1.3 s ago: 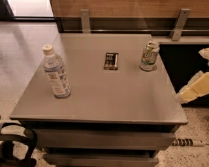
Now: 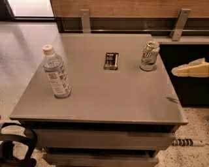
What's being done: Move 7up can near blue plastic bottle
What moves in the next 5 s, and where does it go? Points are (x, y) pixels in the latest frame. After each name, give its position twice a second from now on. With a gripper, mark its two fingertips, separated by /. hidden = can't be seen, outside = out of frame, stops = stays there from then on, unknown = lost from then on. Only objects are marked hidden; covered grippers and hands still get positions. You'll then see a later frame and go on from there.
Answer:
robot gripper: (172, 71)/(208, 38) (167, 66)/(203, 34) (161, 61)/(198, 30) (154, 58)/(188, 29) (150, 58)/(178, 34) (145, 60)/(171, 39) (141, 61)/(163, 43) (140, 58)/(156, 45) (141, 55)/(152, 47) (140, 55)/(151, 47) (139, 52)/(150, 44)

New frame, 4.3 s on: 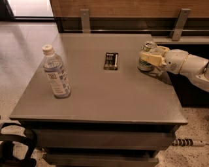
7up can: (147, 56) (147, 55) (142, 54) (134, 57) (118, 71) (102, 83) (92, 86) (89, 85) (87, 85) stops
robot gripper: (140, 54)/(151, 47) (139, 53)/(150, 45) (135, 52)/(147, 43) (126, 55)/(140, 46) (108, 70)/(123, 58) (91, 83)/(106, 68) (80, 87)/(96, 71) (78, 86)/(93, 70) (75, 86)/(90, 71) (74, 86)/(90, 71) (72, 91)/(93, 68)

